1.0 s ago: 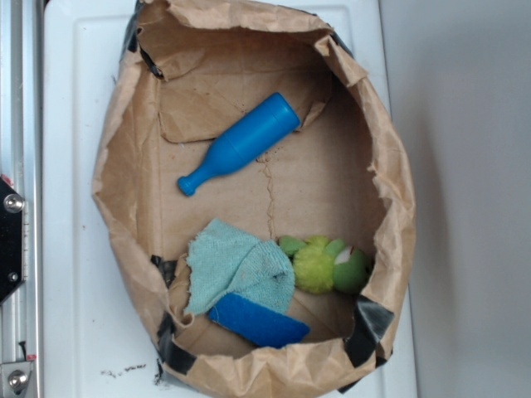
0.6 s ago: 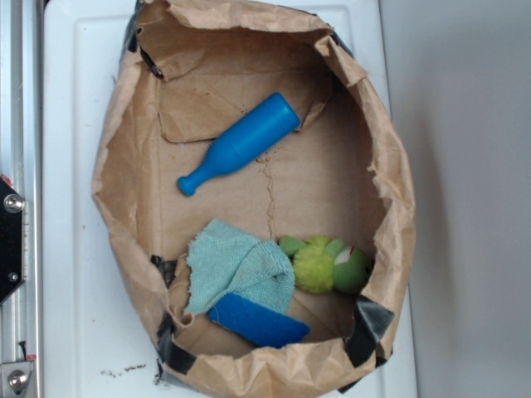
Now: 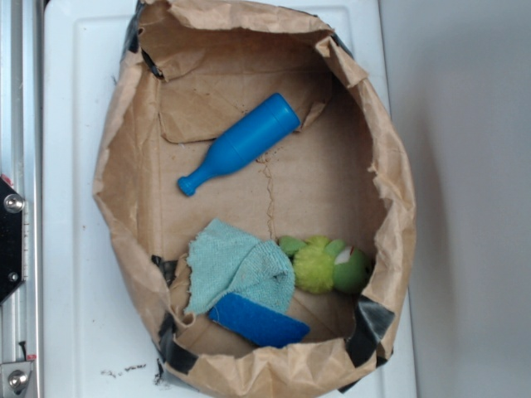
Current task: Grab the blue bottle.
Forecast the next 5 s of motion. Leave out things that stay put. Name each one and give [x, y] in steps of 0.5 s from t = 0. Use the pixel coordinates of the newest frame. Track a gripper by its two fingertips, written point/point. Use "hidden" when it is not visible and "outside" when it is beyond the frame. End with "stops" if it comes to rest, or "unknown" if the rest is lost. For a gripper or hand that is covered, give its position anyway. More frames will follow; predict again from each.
black robot gripper: outside [87, 274]/[81, 200] [156, 256]/[145, 182] [224, 239]/[209, 164] [246, 184]/[219, 114] [243, 180]/[214, 108] [243, 180]/[214, 108] [243, 181]/[216, 109] [249, 181]/[221, 114] [265, 173]/[232, 116] [293, 167]/[262, 116]

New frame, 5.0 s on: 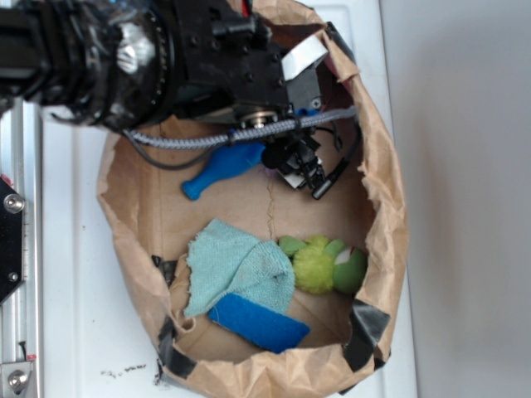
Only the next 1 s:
blue plastic bottle: [246, 149] [234, 159] [212, 172]
black robot gripper: [293, 167]/[262, 116] [274, 175]/[253, 131] [254, 192]/[241, 141]

